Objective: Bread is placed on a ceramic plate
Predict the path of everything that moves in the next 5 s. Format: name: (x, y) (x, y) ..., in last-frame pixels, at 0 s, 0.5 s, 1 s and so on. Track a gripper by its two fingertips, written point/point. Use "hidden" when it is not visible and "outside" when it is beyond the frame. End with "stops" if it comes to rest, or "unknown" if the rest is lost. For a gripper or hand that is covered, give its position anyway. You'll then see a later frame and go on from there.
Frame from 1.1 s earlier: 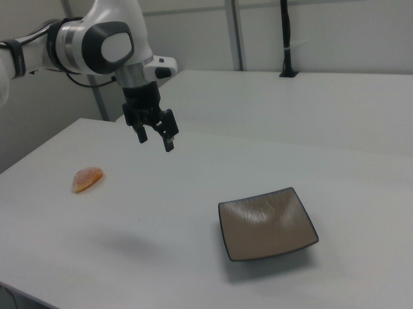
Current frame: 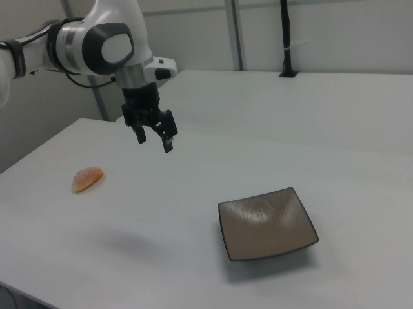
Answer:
bread roll: (87, 180) (87, 180) (87, 180) (87, 180) (87, 180) (87, 180) (87, 180) (87, 180) (92, 176) (102, 171) (112, 165)
gripper: (169, 151)/(145, 143) (168, 152)/(145, 144) (144, 138)/(125, 128) (106, 138)/(89, 127) (99, 155)/(82, 146) (92, 168)/(75, 160) (92, 175)/(77, 167) (92, 178)/(77, 172) (88, 178)/(84, 176) (94, 167)/(90, 166) (113, 165)/(108, 165)

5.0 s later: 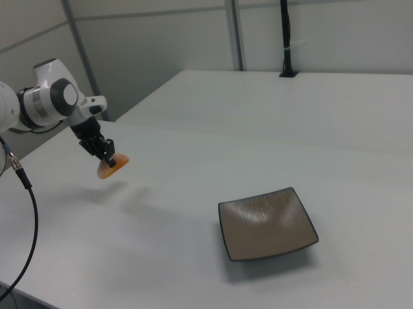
bread roll: (112, 165) (149, 160) (185, 162) (220, 184) (249, 203) (254, 216) (258, 227) stops
gripper: (113, 165)/(108, 165) (145, 158)/(139, 157) (189, 159)/(182, 158) (231, 176)/(224, 175) (254, 205)/(245, 203) (266, 213)/(238, 208) (267, 202)/(238, 197) (231, 161)/(205, 152) (178, 148)/(154, 140) (166, 147)/(142, 140) (159, 146)/(135, 139)

